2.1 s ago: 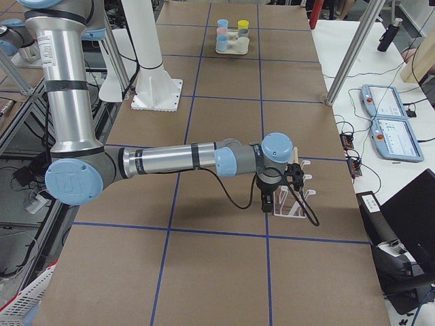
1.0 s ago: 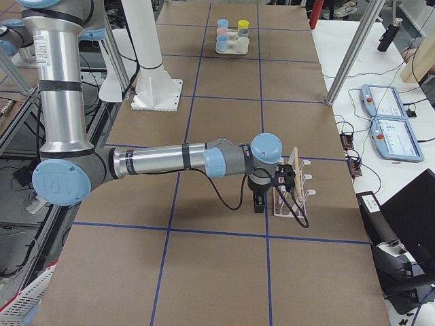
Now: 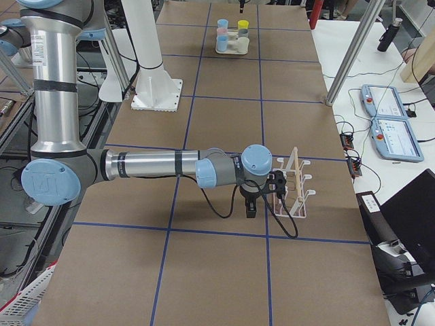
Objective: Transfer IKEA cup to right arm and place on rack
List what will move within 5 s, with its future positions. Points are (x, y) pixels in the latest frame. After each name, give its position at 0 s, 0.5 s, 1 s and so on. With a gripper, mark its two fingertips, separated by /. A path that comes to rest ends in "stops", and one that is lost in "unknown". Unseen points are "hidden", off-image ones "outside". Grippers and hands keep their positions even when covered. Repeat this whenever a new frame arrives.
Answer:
yellow cup: (243, 26) (243, 26) (243, 26) (241, 26) (243, 23) (248, 15) (253, 10) (255, 7) (254, 14) (251, 23) (250, 30)
robot's left gripper: (242, 9)/(241, 14) (243, 12)/(242, 17) (244, 18)/(242, 23) (241, 25)/(239, 28) (242, 25)/(242, 25) (248, 14)/(248, 14) (253, 7)/(253, 7) (253, 6)/(253, 6) (251, 14)/(251, 14) (247, 27)/(247, 27) (245, 37)/(245, 37)
robot's right gripper: (247, 189)/(249, 212) (246, 186)/(248, 208) (246, 185)/(248, 207) (245, 184)/(248, 206) (246, 183)/(248, 205) (247, 179)/(252, 201) (250, 166)/(254, 187) (256, 149)/(260, 169) (264, 125)/(266, 145) (263, 98)/(265, 115) (257, 77)/(259, 94)

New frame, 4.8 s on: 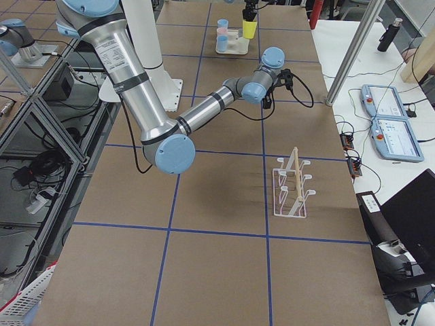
yellow cup: (249, 29) (251, 32) (252, 35) (252, 33) (250, 27) (248, 22) (246, 18) (244, 16) (242, 19) stops
robot's left gripper: (244, 34)/(244, 34) (245, 40)/(245, 40) (246, 40)/(246, 40) (248, 38)/(248, 38) (245, 32)/(245, 32) (244, 23)/(245, 22) (240, 19)/(241, 18) (238, 19)/(238, 19) (235, 23)/(235, 23) stops
robot's right gripper: (259, 83)/(262, 99) (254, 65)/(254, 83) (256, 51)/(252, 69) (253, 37)/(250, 56) (250, 27)/(247, 47) (250, 20)/(248, 40) (249, 14)/(248, 34) (244, 14)/(245, 33) (241, 14)/(243, 34) stops

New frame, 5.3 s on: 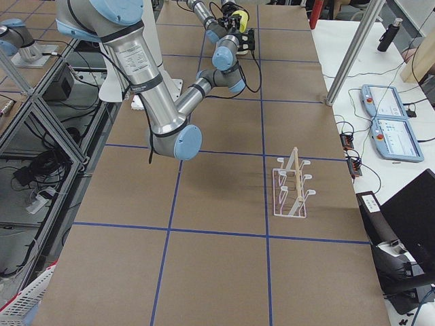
yellow cup: (239, 21) (252, 39) (264, 58) (285, 96) (283, 115) (279, 133) (276, 151) (278, 157) (280, 163) (281, 166) (278, 166)
robot's left gripper: (230, 26)/(236, 23) (228, 29)/(243, 17) (238, 33)/(250, 19) (243, 41)/(254, 28) (244, 43)/(254, 31) (244, 44)/(255, 32) (244, 45)/(255, 32) (244, 45)/(255, 33) (245, 45)/(255, 33) (252, 42)/(260, 32) (261, 26)/(266, 22)
robot's right gripper: (240, 17)/(241, 31) (246, 22)/(248, 36) (266, 57)/(267, 72) (286, 98)/(288, 113) (282, 126)/(285, 139) (277, 138)/(281, 150) (278, 142)/(282, 154) (279, 148)/(284, 160) (281, 149)/(287, 163) (279, 141)/(286, 158) (279, 138)/(286, 155)

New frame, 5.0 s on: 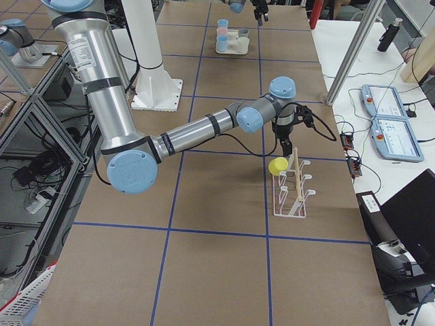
light blue cup: (223, 25) (223, 25) (223, 25) (223, 25) (223, 25) (223, 25) (223, 25) (226, 21) (231, 14) (235, 13) (238, 21)
robot's left gripper: (261, 26)/(266, 22) (253, 21)/(255, 22) (240, 16)/(240, 19) (226, 13)/(226, 18) (222, 14)/(222, 19) (221, 18)/(221, 23) (221, 23)/(220, 26) (222, 23)/(222, 23) (228, 13)/(228, 13) (238, 9)/(238, 9) (242, 22)/(243, 22)
robot's right gripper: (279, 138)/(286, 155) (279, 138)/(286, 154) (277, 132)/(283, 149) (275, 129)/(280, 145) (275, 129)/(279, 146) (274, 130)/(279, 146) (274, 130)/(279, 147) (274, 130)/(279, 146) (273, 125)/(277, 142) (271, 107)/(272, 125) (265, 83)/(262, 103)

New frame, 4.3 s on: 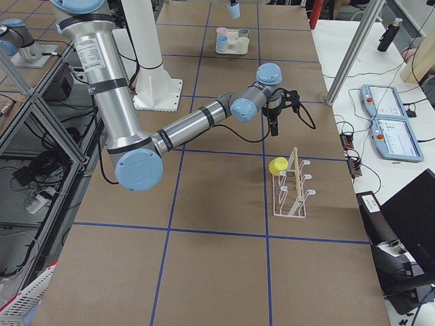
light blue cup: (234, 10) (237, 18) (239, 26) (240, 30) (237, 24) (232, 19) (227, 17) (225, 17) (223, 17) (224, 20) (238, 34)
robot's left gripper: (233, 9)/(234, 9) (242, 15)/(242, 14) (239, 32)/(239, 32) (235, 35)/(235, 35) (231, 29)/(232, 28) (228, 23)/(228, 23) (221, 22)/(222, 21) (218, 22)/(219, 21) (217, 23)/(218, 23) (216, 24)/(219, 22) (220, 24)/(233, 11)
robot's right gripper: (272, 116)/(274, 133) (269, 94)/(267, 112) (258, 70)/(255, 91) (249, 54)/(246, 74) (237, 41)/(235, 60) (231, 23)/(228, 42) (230, 15)/(227, 34) (229, 14)/(226, 33) (228, 13)/(225, 31) (228, 14)/(226, 27) (231, 16)/(230, 30)

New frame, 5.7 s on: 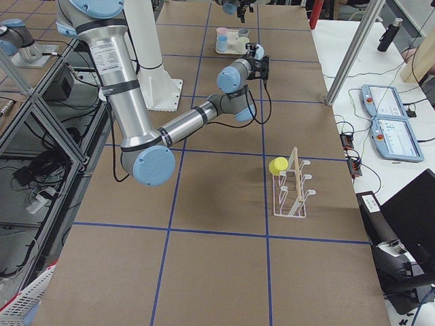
light blue cup: (256, 54) (269, 90) (283, 127) (285, 145) (285, 157) (284, 169) (283, 173) (282, 174) (280, 175) stops
robot's left gripper: (246, 21)/(253, 12) (255, 16)/(259, 12) (256, 11)/(258, 12) (255, 9)/(255, 13) (254, 8)/(254, 12) (254, 8)/(254, 12) (254, 8)/(254, 12) (254, 8)/(254, 12) (254, 8)/(254, 12) (252, 8)/(252, 12) (243, 10)/(243, 14)
robot's right gripper: (262, 54)/(262, 69) (282, 92)/(283, 106) (287, 123)/(291, 137) (285, 143)/(290, 156) (287, 156)/(291, 170) (287, 161)/(291, 175) (289, 161)/(293, 175) (287, 164)/(291, 177) (285, 164)/(289, 177) (285, 163)/(289, 177) (286, 155)/(291, 173)

